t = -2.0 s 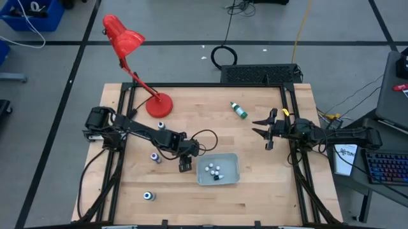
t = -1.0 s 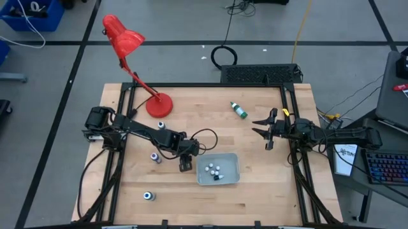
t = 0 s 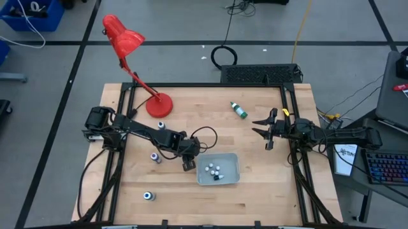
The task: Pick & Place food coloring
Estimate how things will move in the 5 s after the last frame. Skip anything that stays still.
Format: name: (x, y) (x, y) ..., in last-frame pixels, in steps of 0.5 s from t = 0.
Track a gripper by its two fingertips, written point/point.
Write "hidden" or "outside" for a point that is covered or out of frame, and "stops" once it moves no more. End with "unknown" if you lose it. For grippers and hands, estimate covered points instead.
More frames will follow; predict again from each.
robot's left gripper: (193, 151)/(194, 156) (193, 151)/(195, 155) (194, 151)/(196, 155) (194, 150)/(196, 157) (194, 151)/(196, 157) (195, 151)/(196, 157) (194, 151)/(196, 156) (195, 150)/(195, 153) (198, 151)/(199, 153) (202, 154)/(203, 157) (205, 163)/(206, 166)

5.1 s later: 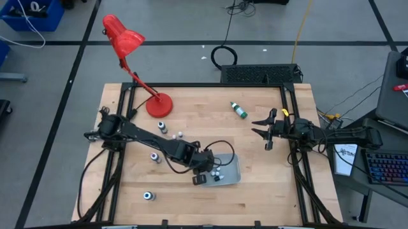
robot's left gripper: (205, 164)/(206, 166) (206, 164)/(207, 166) (205, 162)/(206, 165) (206, 164)/(207, 168) (206, 163)/(207, 168) (208, 162)/(209, 167) (194, 152)/(196, 158) (191, 142)/(194, 153) (179, 135)/(185, 143) (179, 136)/(186, 144) (180, 140)/(186, 148)

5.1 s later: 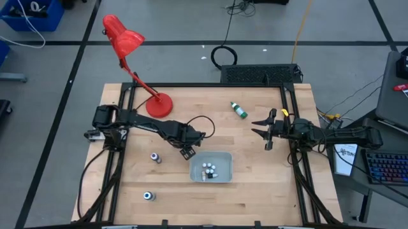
robot's left gripper: (180, 140)/(186, 148) (179, 139)/(184, 147) (179, 139)/(185, 147) (180, 142)/(183, 146) (181, 143)/(182, 145) (190, 142)/(191, 144) (199, 159)/(200, 161) (200, 162)/(201, 164) (199, 162)/(200, 164) (199, 161)/(202, 167) (197, 154)/(200, 161)

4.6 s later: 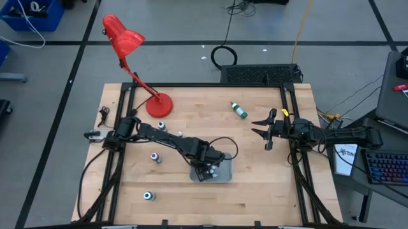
robot's left gripper: (199, 161)/(202, 168) (195, 149)/(198, 156) (177, 139)/(181, 146) (172, 145)/(179, 151) (171, 144)/(177, 149) stops

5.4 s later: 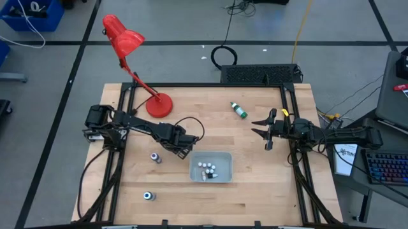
robot's left gripper: (172, 143)/(176, 147) (174, 143)/(176, 145) (197, 148)/(198, 150) (201, 157)/(202, 159) (202, 157)/(203, 159) (203, 159)/(204, 161) stops

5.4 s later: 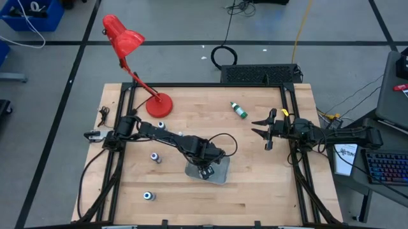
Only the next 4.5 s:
robot's left gripper: (202, 159)/(204, 163) (204, 158)/(207, 163) (199, 149)/(201, 155) (184, 132)/(188, 137) (179, 128)/(183, 133) (178, 132)/(182, 136) stops

